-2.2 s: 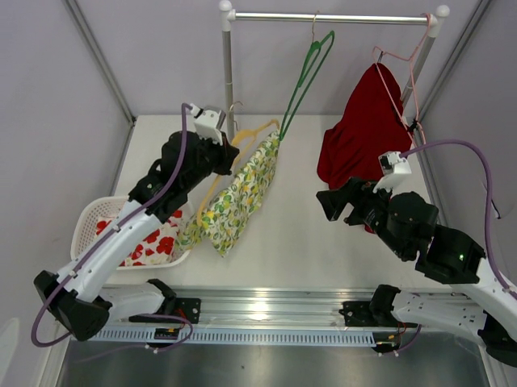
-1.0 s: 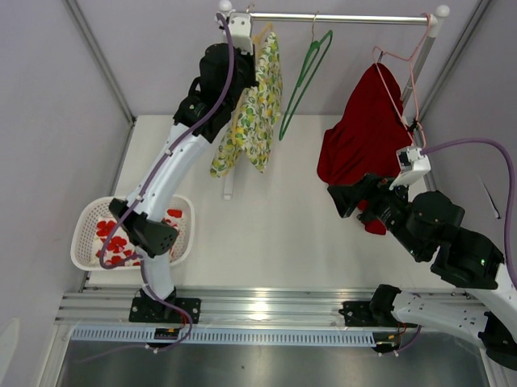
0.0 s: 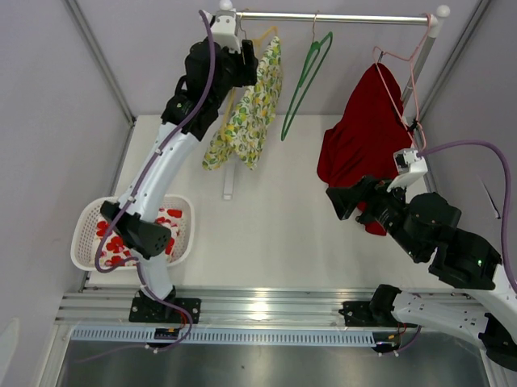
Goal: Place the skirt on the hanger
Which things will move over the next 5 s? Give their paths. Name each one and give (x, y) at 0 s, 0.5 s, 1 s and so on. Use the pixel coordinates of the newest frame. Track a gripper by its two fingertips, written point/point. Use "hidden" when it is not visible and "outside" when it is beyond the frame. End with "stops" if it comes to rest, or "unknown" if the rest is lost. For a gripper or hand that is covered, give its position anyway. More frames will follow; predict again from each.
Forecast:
white skirt with red flowers: (139, 238) (139, 238) (139, 238) (139, 238) (137, 236) (139, 227) (145, 207) (173, 184) (207, 192) (259, 229) (287, 206)
robot's left gripper: (236, 59)/(256, 61) (205, 85)/(232, 87) (158, 181)/(179, 172) (151, 245)/(167, 228) (157, 249)/(167, 234) (158, 231)/(158, 231) (142, 183)/(142, 183) (167, 149)/(167, 149) (203, 162)/(203, 162) (265, 199)/(265, 199) (304, 180)/(304, 180)
robot's right gripper: (328, 188)/(353, 185) (325, 192)/(350, 189) (312, 199)/(337, 195) (302, 207)/(326, 202) (302, 209)/(325, 203) (302, 209)/(322, 203) (295, 209)/(315, 204) (296, 201)/(317, 196) (304, 197)/(325, 194) (312, 198)/(334, 195) (325, 191)/(349, 191)

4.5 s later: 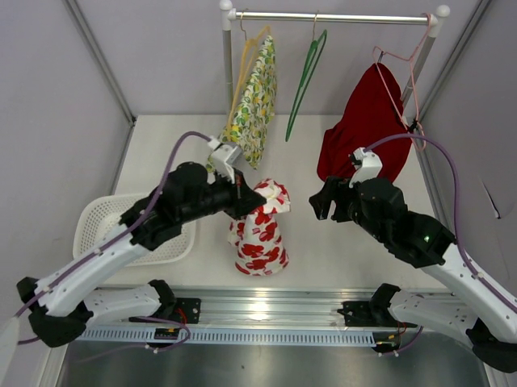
yellow hanger: (245, 72) (245, 72) (246, 73) (247, 73) (248, 74) (249, 74) (251, 74) (252, 75) (254, 76) stops
white skirt with red flowers: (260, 230) (287, 206) (303, 195) (297, 214) (291, 232) (289, 235) (289, 235) (289, 235) (289, 234) (289, 231) (293, 222)
robot's left gripper: (265, 199)/(265, 199) (304, 180)/(304, 180) (284, 231)/(292, 238) (267, 229)/(278, 239) (272, 214)/(288, 219) (288, 208)/(306, 212) (285, 218)/(302, 222) (285, 218)/(302, 223) (286, 218)/(302, 224) (289, 218)/(289, 218) (266, 206)/(266, 206)
robot's right gripper: (312, 198)/(334, 195) (325, 191)/(349, 191) (330, 199)/(354, 200) (321, 223)/(343, 224) (312, 226)/(319, 227) (304, 231)/(313, 233) (306, 233)/(309, 234) (307, 232)/(307, 232) (307, 232)/(307, 232) (308, 231)/(308, 231) (333, 214)/(333, 214)

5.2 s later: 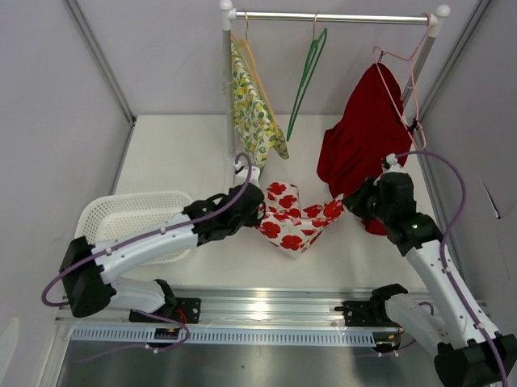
white skirt with red flowers: (294, 219) (284, 185) (283, 164) (277, 198) (279, 219) stops
green hanger: (309, 77) (309, 77) (311, 76) (319, 77) (316, 80) (321, 79) (322, 78) (322, 79) (322, 79) (318, 80) (318, 77)
robot's left gripper: (255, 210)/(255, 210) (231, 164)/(231, 164) (233, 126)/(233, 126) (236, 213)/(236, 213) (227, 229)/(241, 227) (242, 208)/(255, 210) (284, 133)/(307, 140) (305, 82)/(343, 79) (290, 80)/(324, 75) (293, 85)/(327, 81) (303, 78)/(323, 76)
robot's right gripper: (344, 200)/(344, 200) (348, 149)/(348, 149) (353, 112)/(353, 112) (337, 227)/(337, 227) (335, 233)/(347, 240) (336, 233)/(342, 237) (344, 207)/(352, 211) (352, 175)/(360, 179) (353, 181)/(361, 185) (351, 184)/(359, 188) (351, 185)/(358, 188)

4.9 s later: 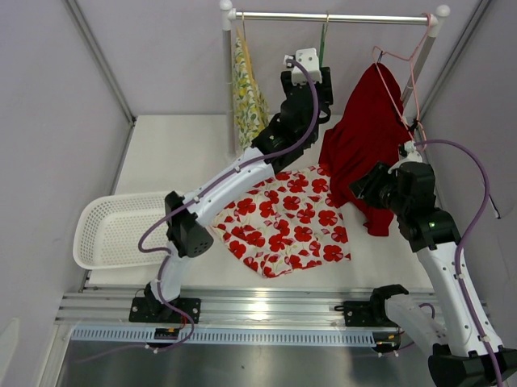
green hanger: (318, 79) (318, 73) (320, 61) (317, 95) (314, 142) (304, 203) (299, 234) (296, 261) (295, 261) (296, 259) (294, 256)
robot's left gripper: (301, 79)/(323, 77) (307, 80)/(317, 80) (317, 76)/(317, 76) (314, 74)/(314, 74) (299, 124)/(299, 124) (287, 207)/(287, 207) (287, 244)/(287, 244) (281, 259)/(281, 259) (274, 259)/(274, 259) (273, 256)/(273, 256) (272, 254)/(272, 254)
robot's right gripper: (351, 185)/(358, 188) (351, 185)/(358, 188) (351, 186)/(358, 188) (351, 185)/(358, 188) (355, 190)/(362, 192) (354, 204)/(361, 206) (321, 239)/(328, 239) (288, 261)/(295, 259) (265, 264)/(275, 262) (259, 272)/(269, 269) (257, 267)/(261, 266)

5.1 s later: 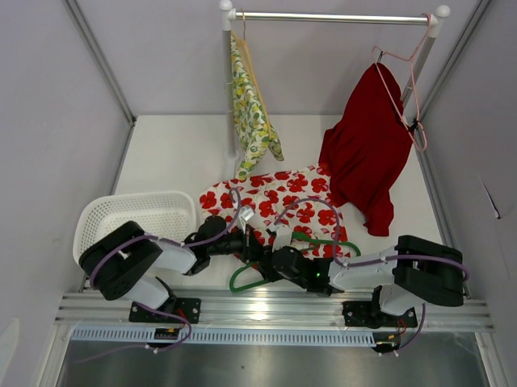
green hanger: (294, 256) (293, 247) (290, 238) (288, 234) (288, 233) (287, 231) (286, 229) stops
robot's left gripper: (272, 254)/(272, 254) (272, 246)/(272, 246) (268, 236)/(268, 236) (266, 234)/(266, 234) (266, 234)/(266, 234) (267, 232)/(267, 232) (264, 230)/(264, 230) stops
robot's right gripper: (257, 265)/(259, 264) (257, 261)/(258, 260) (261, 271)/(263, 270) (263, 288)/(272, 279) (266, 255)/(280, 248) (256, 269)/(259, 267) (252, 292)/(253, 291) (267, 256)/(280, 250) (327, 222)/(337, 226) (323, 223)/(333, 228) (322, 221)/(330, 226)

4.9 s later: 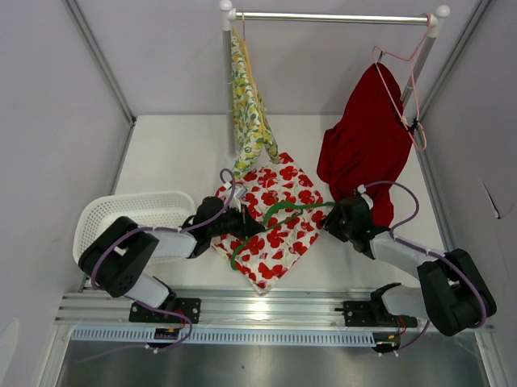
white skirt with red flowers: (269, 222) (269, 222) (269, 222) (269, 222) (270, 222) (272, 221) (277, 220) (282, 221) (285, 223) stops
robot's right gripper: (322, 222)/(330, 227) (323, 217)/(330, 222) (321, 216)/(330, 223) (321, 217)/(329, 224) (322, 221)/(325, 223) (331, 216)/(331, 216) (340, 212)/(340, 212) (347, 214)/(347, 214) (360, 226)/(360, 226) (324, 239)/(334, 242) (263, 275)/(277, 267)

